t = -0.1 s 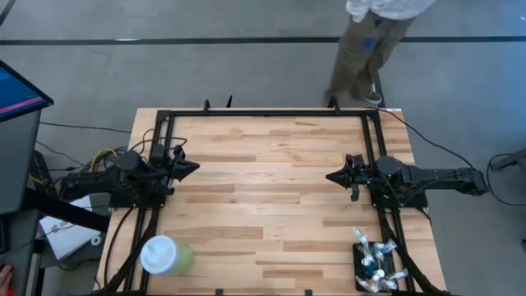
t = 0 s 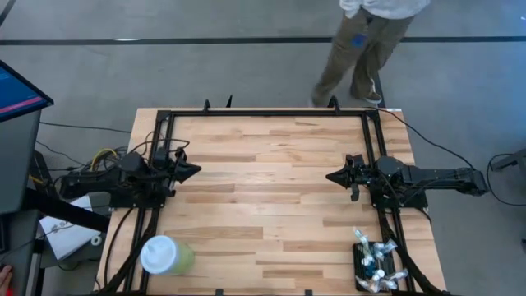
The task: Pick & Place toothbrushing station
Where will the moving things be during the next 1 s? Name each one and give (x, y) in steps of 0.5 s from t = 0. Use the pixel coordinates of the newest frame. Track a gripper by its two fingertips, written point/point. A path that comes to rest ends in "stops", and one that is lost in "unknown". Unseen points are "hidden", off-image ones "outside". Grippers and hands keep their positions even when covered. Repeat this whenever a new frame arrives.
robot's left gripper: (202, 168)/(202, 168) (203, 179)/(203, 179) (206, 183)/(206, 183)

